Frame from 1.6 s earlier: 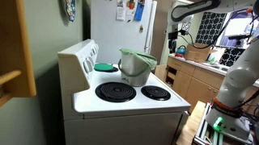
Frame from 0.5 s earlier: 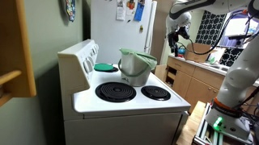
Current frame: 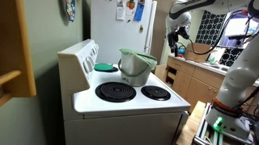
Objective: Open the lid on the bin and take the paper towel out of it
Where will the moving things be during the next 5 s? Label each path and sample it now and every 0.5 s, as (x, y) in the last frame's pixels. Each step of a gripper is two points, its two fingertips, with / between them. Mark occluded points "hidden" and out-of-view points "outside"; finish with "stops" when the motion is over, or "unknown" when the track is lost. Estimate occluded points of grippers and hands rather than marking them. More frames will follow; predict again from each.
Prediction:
green bin lid: (138, 53) (138, 53) (138, 53) (138, 53) (138, 53) (138, 53) (138, 52) (138, 49) (138, 44) (137, 42) (135, 39)
gripper: (177, 57)/(173, 53) (163, 57)/(159, 50) (154, 59)/(150, 50) (151, 60)/(148, 51) (148, 60)/(146, 50) (147, 59)/(145, 49) (147, 56)/(145, 46) (147, 50)/(146, 40) (147, 41)/(146, 30) (145, 38)/(144, 25) (143, 28)/(143, 14)

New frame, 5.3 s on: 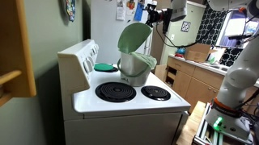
gripper: (141, 26)/(143, 11) (141, 24)/(143, 9) (142, 26)/(143, 12) (144, 30)/(145, 18) (149, 33)/(149, 23) (151, 36)/(153, 26) (152, 42)/(158, 36) (152, 43)/(159, 37) (144, 46)/(150, 43) (138, 53)/(143, 53) (135, 57)/(139, 58)

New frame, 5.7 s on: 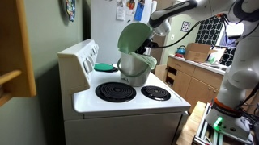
white paper towel: hidden hidden hidden (141, 50) (150, 53) (155, 57) hidden hidden hidden hidden hidden
gripper: (133, 59)/(135, 60) (133, 60)/(133, 60) (135, 54)/(135, 54) (145, 41)/(145, 42) (157, 42)/(157, 42) (158, 51)/(158, 51) (152, 56)/(151, 56) (148, 55)/(148, 56) (149, 50)/(151, 50) (157, 38)/(161, 35) (155, 27)/(159, 21)

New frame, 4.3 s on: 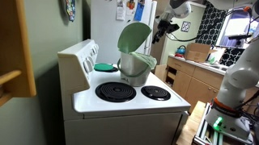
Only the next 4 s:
green bin lid: (134, 37) (134, 37) (134, 37) (134, 37) (135, 41) (138, 49) (138, 52) stops
gripper: (153, 44)/(157, 43) (158, 31)/(163, 27) (149, 27)/(152, 18) (143, 32)/(143, 22) (144, 36)/(141, 28) (149, 39)/(144, 33) (155, 39)/(153, 34) (158, 37)/(160, 35) (159, 38)/(161, 37)

